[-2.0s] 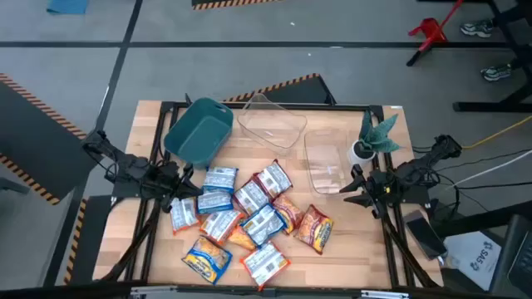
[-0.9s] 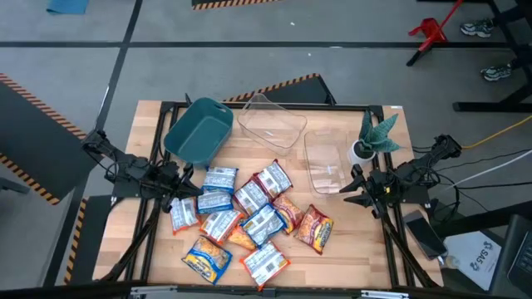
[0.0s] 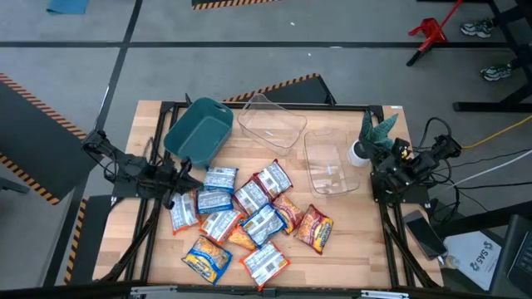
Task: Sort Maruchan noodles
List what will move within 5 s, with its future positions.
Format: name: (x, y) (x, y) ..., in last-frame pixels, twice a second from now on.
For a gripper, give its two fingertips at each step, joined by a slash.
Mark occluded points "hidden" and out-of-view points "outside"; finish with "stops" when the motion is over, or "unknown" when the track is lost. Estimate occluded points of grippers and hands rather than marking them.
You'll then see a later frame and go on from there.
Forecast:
blue noodle packet: (263, 225) (263, 225) (263, 225) (263, 225) (263, 225) (263, 225) (263, 225) (263, 227) (264, 230) (267, 229) (266, 206)
robot's left gripper: (203, 184)/(203, 184) (186, 155)/(186, 155) (171, 133)/(171, 133) (222, 160)/(222, 162) (238, 186)/(238, 194) (247, 205)/(249, 211) (252, 215)/(255, 222) (248, 222)/(253, 229) (252, 226)/(255, 229) (257, 225)/(257, 225) (263, 205)/(263, 205)
robot's right gripper: (360, 139)/(359, 137) (360, 140)/(359, 138) (358, 142)/(357, 140) (354, 144)/(355, 141) (353, 146)/(354, 142) (353, 147)/(354, 142) (352, 150)/(352, 145) stops

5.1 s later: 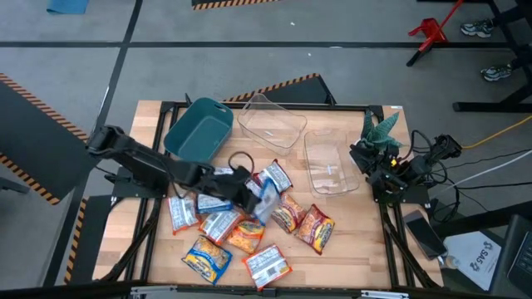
blue noodle packet: (265, 202) (240, 160) (223, 140) (206, 122) (209, 125) (212, 132) (211, 136) (208, 139) (214, 135) stops
robot's left gripper: (262, 199)/(262, 199) (239, 155)/(239, 155) (214, 121)/(214, 121) (202, 109)/(202, 109) (206, 115)/(206, 115) (205, 124)/(205, 124) (202, 133)/(202, 133) (199, 137)/(199, 137) (217, 125)/(222, 126) (219, 123)/(224, 124) (222, 132)/(226, 133)

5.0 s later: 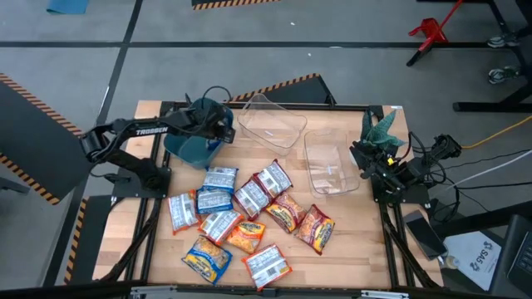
blue noodle packet: (220, 180) (220, 180) (220, 180) (220, 180) (220, 180) (220, 180) (221, 179) (222, 176) (225, 177) (229, 180) (231, 181)
robot's left gripper: (221, 133)/(226, 134) (215, 132)/(219, 134) (236, 153)/(238, 157) (248, 210)/(244, 221) (225, 201)/(225, 215) (227, 180)/(228, 193) (228, 181)/(228, 194) (228, 182)/(229, 189) (232, 187)/(232, 187) (246, 181)/(246, 181) (247, 169)/(247, 169)

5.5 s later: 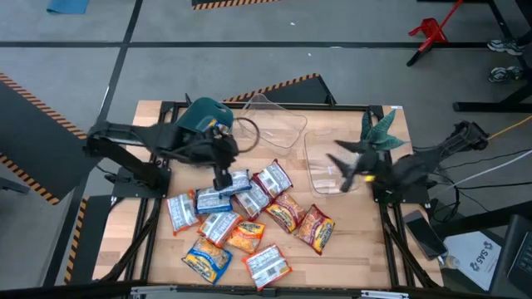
robot's left gripper: (234, 161)/(234, 161) (225, 175)/(225, 176) (228, 176)/(229, 178) (226, 175)/(228, 177) (226, 177)/(228, 179) (226, 177)/(227, 179) (226, 176)/(227, 178) (226, 176)/(227, 178) (226, 176)/(227, 178) (234, 178)/(235, 180) (228, 179)/(229, 185)
robot's right gripper: (322, 154)/(329, 142) (266, 174)/(266, 161) (249, 194)/(246, 175) (249, 195)/(247, 178) (245, 193)/(244, 177) (245, 187)/(244, 177) (239, 188)/(237, 174) (241, 186)/(241, 178) (242, 181)/(242, 181) (240, 174)/(240, 174) (243, 176)/(243, 176)

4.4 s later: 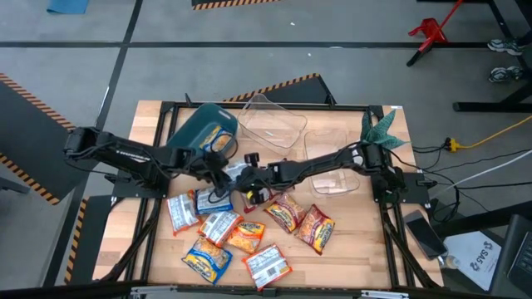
blue noodle packet: (217, 141) (218, 140) (217, 141) (216, 142) (214, 143) (214, 143) (214, 143) (214, 143) (215, 146) (216, 152) (215, 156)
teal plastic bin: (202, 138) (204, 138) (203, 138) (202, 139) (200, 138) (199, 137) (199, 137) (200, 138) (201, 141) (201, 149) (200, 155)
robot's left gripper: (231, 178)/(232, 180) (233, 177)/(233, 181) (229, 179)/(232, 184) (226, 178)/(230, 182) (215, 172)/(219, 177) (228, 171)/(232, 177) (231, 168)/(236, 173) (229, 166)/(234, 171) (230, 176)/(235, 180) (230, 184)/(234, 187) (234, 188)/(234, 189)
robot's right gripper: (241, 176)/(241, 176) (241, 176)/(241, 176) (248, 174)/(251, 167) (243, 173)/(250, 162) (244, 175)/(251, 164) (242, 181)/(245, 168) (244, 183)/(244, 170) (245, 182)/(243, 169) (248, 181)/(249, 168) (248, 185)/(249, 171) (246, 186)/(246, 173)

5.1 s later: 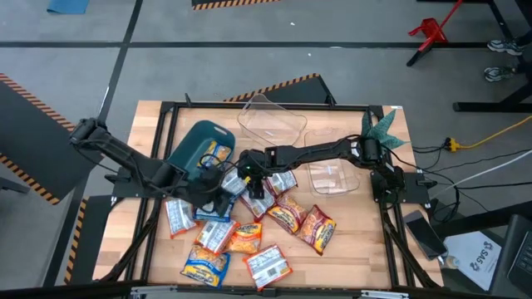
blue noodle packet: (214, 157) (214, 155) (213, 148) (211, 144) stops
blue noodle packet: (234, 183) (234, 181) (234, 173) (234, 169) (235, 169) (235, 168) (236, 167) (236, 167) (238, 168) (242, 169) (243, 168)
blue noodle packet: (214, 208) (214, 204) (212, 195) (210, 189) (209, 189) (209, 189) (209, 190) (210, 191) (214, 193) (224, 199) (224, 199)
teal plastic bin: (199, 156) (199, 154) (198, 145) (197, 139) stops
robot's left gripper: (235, 197)/(235, 197) (218, 218)/(218, 218) (214, 199)/(214, 199) (214, 196)/(214, 196) (210, 174)/(210, 174) (220, 179)/(220, 179) (221, 185)/(221, 185) (223, 190)/(223, 190) (221, 196)/(221, 196) (238, 202)/(238, 202) (213, 197)/(213, 197)
robot's right gripper: (246, 187)/(246, 174) (246, 187)/(246, 174) (246, 187)/(246, 174) (237, 190)/(236, 176) (233, 189)/(233, 175) (232, 172)/(232, 158) (231, 147)/(231, 146) (230, 149)/(230, 147) (237, 175)/(237, 174) (241, 187)/(241, 186) (235, 200)/(233, 194)

